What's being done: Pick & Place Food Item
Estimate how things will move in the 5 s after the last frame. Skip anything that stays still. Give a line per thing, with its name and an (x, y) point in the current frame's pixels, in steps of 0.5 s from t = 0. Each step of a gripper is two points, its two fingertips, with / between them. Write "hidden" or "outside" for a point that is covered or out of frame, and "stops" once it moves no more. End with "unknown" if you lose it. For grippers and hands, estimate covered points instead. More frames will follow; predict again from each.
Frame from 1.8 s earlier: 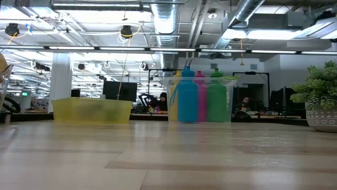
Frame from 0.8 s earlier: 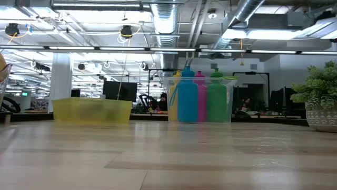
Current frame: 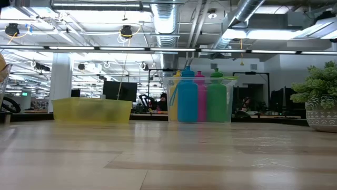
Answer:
yellow-green fruit: hidden hidden hidden hidden hidden hidden (336, 109) (325, 54) hidden hidden hidden
robot's left gripper: outside outside outside outside outside outside outside outside (98, 12)/outside outside outside
robot's right gripper: outside outside/(333, 52) outside outside outside outside/(335, 87) outside outside/(331, 82) outside outside outside

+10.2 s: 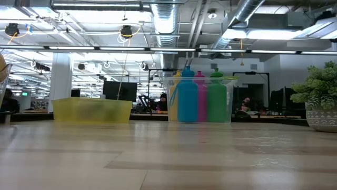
robot's right gripper: outside outside outside outside outside outside outside outside (286, 15)/(286, 15) (286, 18)/(286, 18) (283, 26)/(283, 26)

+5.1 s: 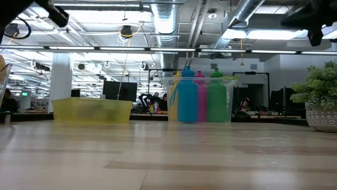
robot's left gripper: outside outside outside outside (84, 18)/(83, 15) (86, 25)/(85, 23) (73, 22)/(71, 19) (70, 24)/(68, 22) stops
robot's right gripper: (283, 22)/(283, 22) (284, 13)/(284, 13) outside (272, 15)/(272, 15) (264, 39)/(264, 39) (264, 41)/(264, 41) (264, 41)/(264, 41) stops

